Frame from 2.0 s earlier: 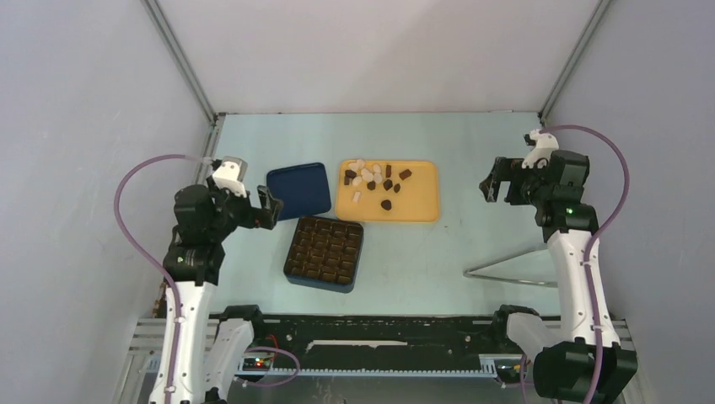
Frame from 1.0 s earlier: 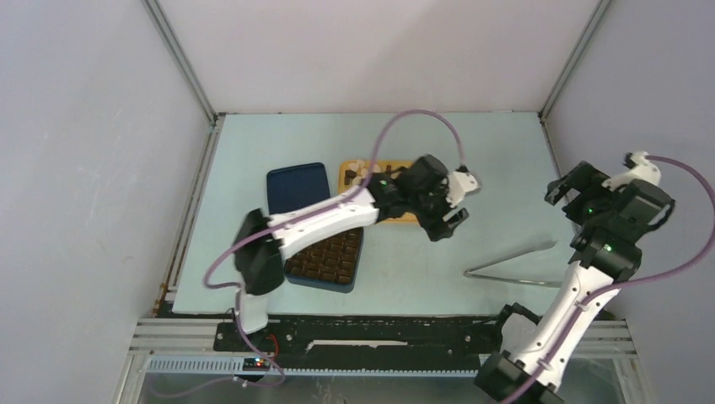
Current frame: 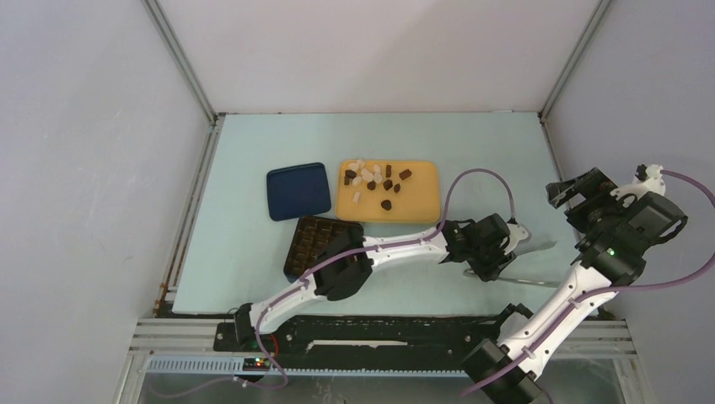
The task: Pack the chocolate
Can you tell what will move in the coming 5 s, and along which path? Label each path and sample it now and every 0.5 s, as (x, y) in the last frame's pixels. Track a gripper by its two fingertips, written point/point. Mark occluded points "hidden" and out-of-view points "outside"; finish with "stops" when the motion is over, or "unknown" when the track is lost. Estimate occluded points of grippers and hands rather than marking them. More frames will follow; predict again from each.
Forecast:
metal tongs: (516, 267) (515, 265) (514, 263) (516, 255) (488, 249) (484, 236) (504, 249) (505, 259) (499, 259) (496, 244) (494, 237)
robot's left gripper: (489, 268)/(497, 278) (490, 261)/(496, 273) (492, 250)/(500, 264) (470, 254)/(476, 263) (433, 262)/(437, 267) (441, 262)/(444, 264) (461, 268)/(466, 273) (448, 263)/(457, 273) (369, 192)/(380, 206) (320, 188)/(335, 199) (318, 188)/(332, 199)
robot's right gripper: (551, 185)/(575, 206) (547, 185)/(572, 204) (545, 185)/(569, 203) (545, 185)/(567, 203) (536, 188)/(558, 206) (502, 207)/(522, 224) (489, 217)/(512, 234) (494, 231)/(513, 248) (485, 234)/(495, 239) (464, 228)/(465, 227) (469, 230)/(469, 230)

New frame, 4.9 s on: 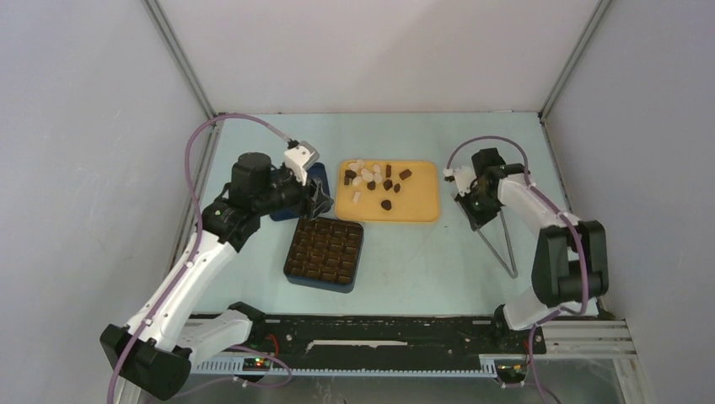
metal tongs: (498, 235) (455, 253) (428, 263) (428, 263) (428, 263) (428, 263) (422, 262) (416, 259) (415, 254) (415, 250) (416, 246)
robot's left gripper: (318, 188)/(332, 200) (309, 184)/(324, 195) (311, 187)/(325, 199) (389, 226)/(391, 246) (413, 231)/(412, 241) (407, 234)/(407, 239) (399, 245)/(399, 245) (386, 240)/(386, 240) stops
robot's right gripper: (473, 228)/(473, 228) (429, 266)/(429, 266) (423, 280)/(423, 263) (470, 215)/(483, 204) (500, 209)/(508, 205) (498, 209)/(506, 206) (492, 212)/(501, 207) (448, 259)/(453, 228) (437, 276)/(433, 247) (429, 265)/(428, 238) (427, 256)/(427, 246)

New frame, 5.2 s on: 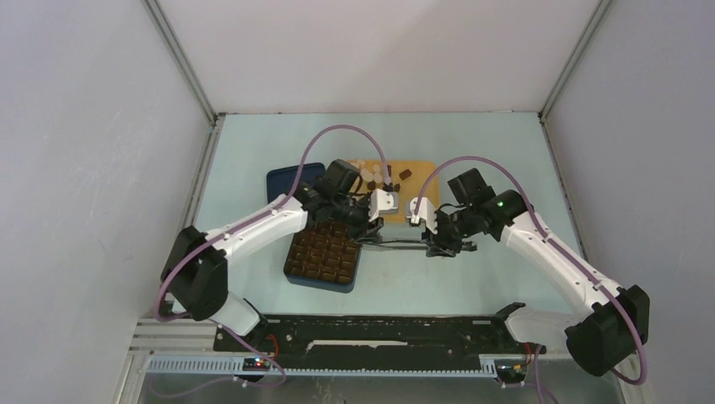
metal tongs: (417, 244) (414, 240) (407, 214) (400, 188) (391, 170) (387, 169) (386, 169) (387, 170) (386, 173) (382, 179) (351, 212)
white square chocolate: hidden (354, 166) (354, 166) (354, 166) (354, 166) (354, 166) (354, 166) (354, 167) (352, 168) (343, 174) (310, 219)
robot's left gripper: (380, 227)/(381, 239) (323, 189)/(332, 206) (292, 196)/(306, 210) (274, 209)/(290, 222) (266, 211)/(284, 223) (265, 211)/(283, 223) (266, 212)/(284, 224) (267, 214)/(285, 226) (267, 216)/(285, 227) (266, 216)/(285, 228) (250, 214)/(273, 223)
robot's right gripper: (426, 254)/(426, 245) (424, 250)/(425, 244) (419, 217)/(422, 210) (406, 193)/(414, 185) (398, 185)/(403, 179) (395, 180)/(401, 174) (395, 182)/(401, 177) (394, 184)/(401, 178) (396, 187)/(400, 183) (390, 193)/(393, 189) (363, 221)/(365, 217)

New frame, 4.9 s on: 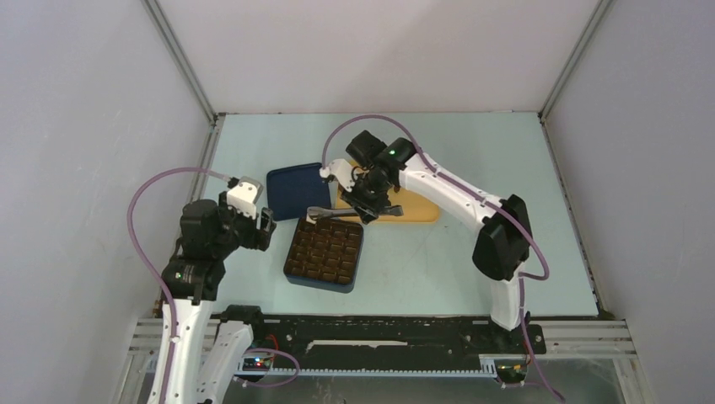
metal tongs: (352, 212) (346, 214) (351, 212) (367, 207) (382, 202) (387, 199) (384, 197) (380, 200) (365, 209) (357, 218) (357, 215)
white rectangular chocolate: hidden hidden hidden hidden hidden (355, 196) (353, 195) (346, 199) (330, 213) (324, 228) (324, 231)
robot's right gripper: (365, 221)/(367, 216) (358, 224)/(361, 217) (360, 222)/(362, 216) (396, 195)/(401, 187) (401, 205)/(408, 196) (395, 210)/(402, 200) (393, 209)/(398, 202) (395, 203)/(400, 196) (372, 225)/(375, 218) (368, 228)/(371, 219) (366, 227)/(370, 216)

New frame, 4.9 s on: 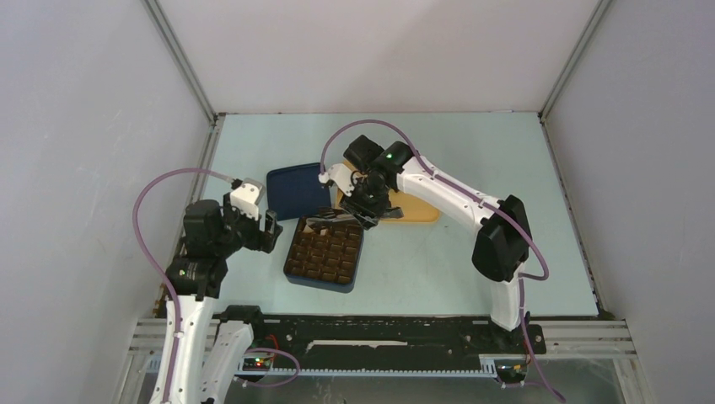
metal tongs: (355, 217) (369, 201) (400, 181) (398, 183) (396, 185) (393, 189) (396, 193) (397, 198) (388, 209) (383, 216) (380, 220)
white heart-shaped chocolate: hidden hidden (368, 182) (368, 182) (368, 182) (368, 183) (368, 185) (364, 192) (351, 207) (343, 218) (341, 225)
robot's left gripper: (257, 216)/(281, 226) (257, 217)/(281, 227) (282, 220)/(303, 234) (295, 229)/(316, 249) (295, 228)/(316, 249) (295, 228)/(315, 249) (294, 227)/(315, 248) stops
robot's right gripper: (366, 227)/(370, 216) (381, 212)/(386, 203) (410, 194)/(416, 186) (411, 199)/(417, 192) (405, 199)/(411, 192) (402, 204)/(408, 197) (410, 207)/(416, 198) (410, 205)/(414, 199) (402, 201)/(406, 194) (393, 232)/(395, 225) (391, 233)/(393, 226)

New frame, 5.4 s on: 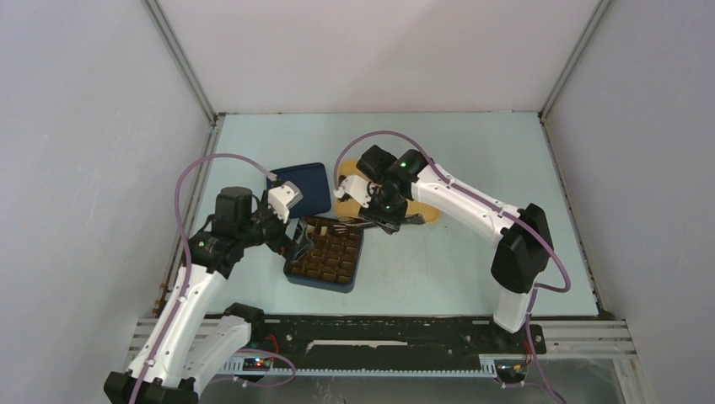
metal tongs: (378, 223) (376, 212) (383, 188) (388, 180) (386, 185) (386, 197) (386, 209) (387, 220) (391, 222) stops
white oval chocolate: hidden hidden (349, 190) (349, 190) (349, 192) (349, 203) (349, 214) (349, 224) (353, 228) (355, 234) (354, 237)
robot's right gripper: (389, 232)/(391, 223) (385, 229)/(387, 219) (395, 193)/(400, 185) (401, 197)/(407, 188) (396, 194)/(401, 186) (399, 195)/(403, 190) (395, 220)/(398, 213) (398, 229)/(400, 222) (401, 231)/(404, 224) (402, 232)/(405, 222) (404, 225)/(407, 216)

